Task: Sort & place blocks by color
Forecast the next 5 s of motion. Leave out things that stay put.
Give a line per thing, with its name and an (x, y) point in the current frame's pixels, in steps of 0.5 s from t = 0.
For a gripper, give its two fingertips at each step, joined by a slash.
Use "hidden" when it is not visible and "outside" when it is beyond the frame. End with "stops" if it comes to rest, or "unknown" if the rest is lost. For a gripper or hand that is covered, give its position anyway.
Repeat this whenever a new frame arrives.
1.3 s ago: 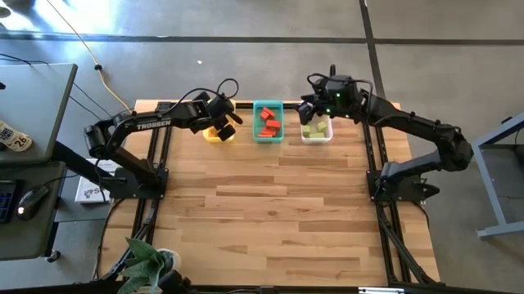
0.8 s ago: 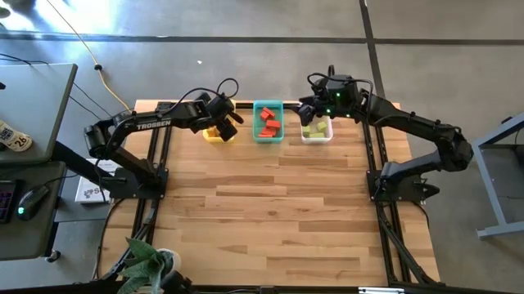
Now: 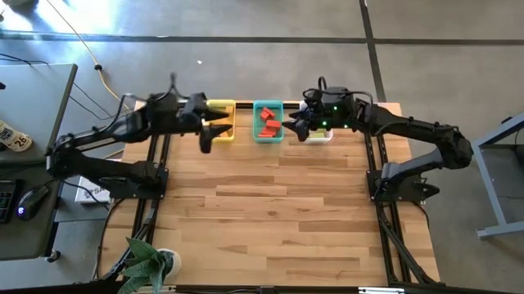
robot's left gripper: (231, 115)/(234, 123) (210, 138)/(211, 147) (206, 147)/(207, 155) (209, 153)/(211, 160) stops
robot's right gripper: (283, 122)/(289, 116) (278, 131)/(283, 125) (281, 129)/(285, 122) (332, 112)/(337, 102) (339, 136)/(342, 126) (331, 153)/(333, 144) (326, 163)/(326, 155) (325, 166)/(327, 158) (325, 174)/(326, 165) stops

